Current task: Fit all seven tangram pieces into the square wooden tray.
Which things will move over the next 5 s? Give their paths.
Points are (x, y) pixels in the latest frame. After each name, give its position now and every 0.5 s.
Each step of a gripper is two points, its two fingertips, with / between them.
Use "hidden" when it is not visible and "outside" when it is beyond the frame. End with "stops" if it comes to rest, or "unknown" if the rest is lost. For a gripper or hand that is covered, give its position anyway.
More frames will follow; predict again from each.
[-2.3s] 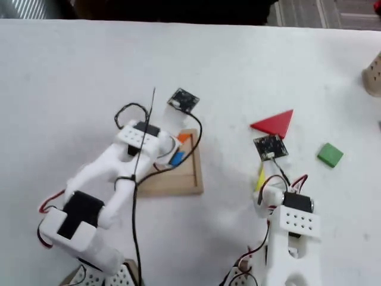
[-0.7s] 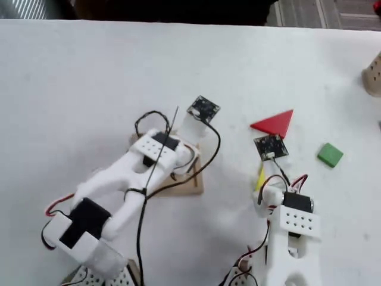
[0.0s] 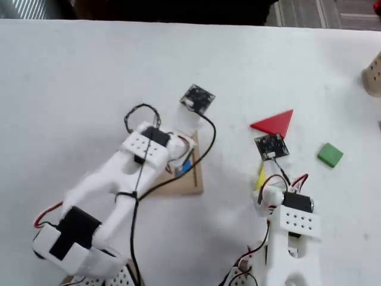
small blue triangle: (183, 166) (178, 171) (173, 176) hidden hidden hidden (151, 180) (151, 180) (151, 180) hidden (139, 179)
left gripper: (178, 154)/(183, 158) (181, 160)/(186, 165) (176, 160)/(182, 164) (177, 172)/(183, 176) (167, 174)/(173, 178) (170, 167)/(176, 171) (152, 166)/(158, 170) (153, 170)/(159, 174) (156, 175)/(162, 179) (152, 178)/(158, 182) (146, 172)/(152, 176)

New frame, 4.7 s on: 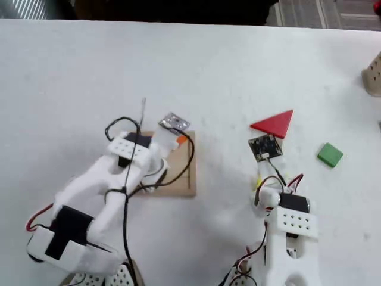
left gripper: (145, 178)/(151, 182) (148, 167)/(154, 170) (142, 166)/(148, 169) (136, 165)/(142, 168) (138, 169)/(144, 172) (144, 176)/(150, 180) (135, 175)/(141, 178) (123, 169)/(130, 171) (101, 164)/(109, 164) (87, 164)/(96, 164) (124, 168)/(134, 171)

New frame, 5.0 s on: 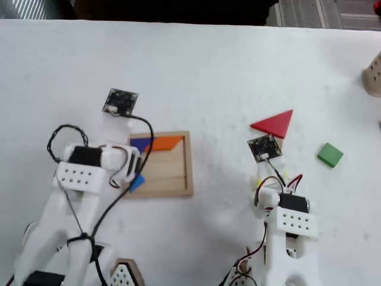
left gripper: (124, 168)/(134, 171) (129, 169)/(138, 172) (130, 171)/(140, 174) (131, 172)/(140, 175) (131, 172)/(140, 175) (131, 171)/(140, 174) (132, 166)/(139, 169) (126, 161)/(133, 163) (107, 156)/(115, 157) (86, 160)/(100, 160) (65, 164)/(85, 163)

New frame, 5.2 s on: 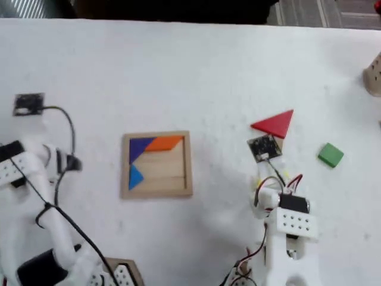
small blue triangle: (135, 178) hidden hidden (130, 182) (126, 184) stops
square wooden tray: (157, 164) (157, 164) (157, 164) (155, 165) (149, 168) stops
purple triangle: (139, 148) hidden hidden hidden hidden hidden hidden (131, 151) stops
orange parallelogram: (164, 143) (164, 143) (164, 143) (163, 144) (156, 147) stops
left gripper: (57, 165)/(79, 164) (107, 167)/(122, 169) (156, 170)/(165, 175) (137, 170)/(145, 173) (130, 169)/(138, 171) (141, 163)/(148, 166) (110, 166)/(117, 166) (68, 170)/(76, 167) (67, 168)/(76, 166) (76, 169)/(88, 166) (76, 169)/(88, 165)
right gripper: (262, 198)/(269, 198) (262, 198)/(269, 198) (262, 198)/(269, 198) (262, 198)/(269, 198) (260, 198)/(267, 198) (260, 198)/(267, 198) (265, 196)/(273, 196) (272, 193)/(279, 193) (312, 179)/(319, 177) (311, 166)/(318, 160) (289, 154)/(298, 147)

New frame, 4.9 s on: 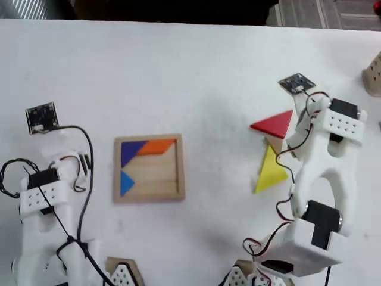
large yellow triangle: (271, 172) (271, 172) (268, 182) (267, 194) stops
right gripper: (292, 154)/(301, 147) (274, 154)/(286, 146) (271, 162)/(285, 150) (277, 164)/(289, 152) (272, 155)/(285, 146) (263, 159)/(276, 149) (266, 153)/(280, 144) (267, 149)/(283, 141) (267, 148)/(283, 140) (269, 146)/(285, 141) (270, 144)/(286, 142)

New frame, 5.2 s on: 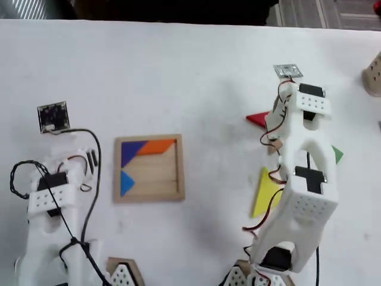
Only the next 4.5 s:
small tan triangle: (276, 146) (276, 146) (276, 146) (276, 146) (275, 148) (268, 152) (245, 155) hidden (164, 180) (164, 179)
right gripper: (271, 144)/(286, 142) (270, 145)/(284, 145) (270, 145)/(283, 145) (270, 145)/(283, 145) (269, 147)/(282, 147) (262, 151)/(274, 150) (229, 158)/(241, 155) (184, 174)/(195, 168) (166, 181)/(176, 174) (164, 182)/(177, 172)

